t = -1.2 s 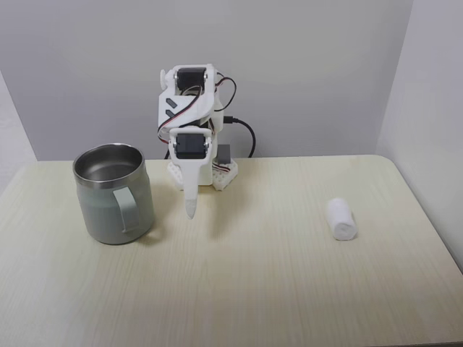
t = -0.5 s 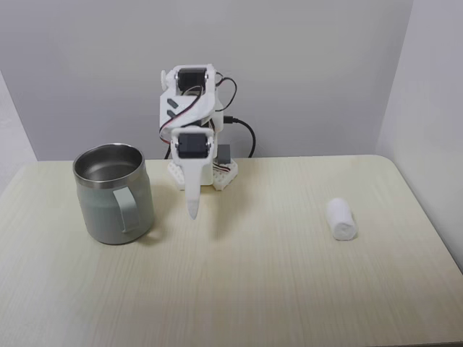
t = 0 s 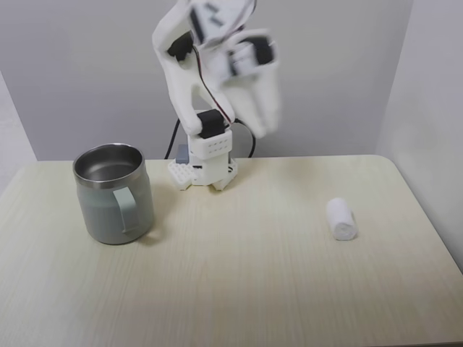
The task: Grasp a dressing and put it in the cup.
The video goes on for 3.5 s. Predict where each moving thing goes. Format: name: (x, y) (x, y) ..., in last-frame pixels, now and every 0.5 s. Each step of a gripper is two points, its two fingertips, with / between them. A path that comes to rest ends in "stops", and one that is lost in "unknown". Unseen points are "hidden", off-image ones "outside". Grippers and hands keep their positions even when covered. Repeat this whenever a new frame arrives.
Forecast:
white rolled dressing: (341, 219) (338, 219) (335, 219) (332, 219) (306, 135) (148, 120) (120, 150) hidden
white robot gripper: (273, 130)/(261, 137) (297, 160)/(281, 165) (321, 189)/(302, 192) (345, 219)/(322, 219) (326, 137)/(296, 137) (145, 135)/(148, 128) (118, 161)/(122, 153) (109, 176)/(116, 160)

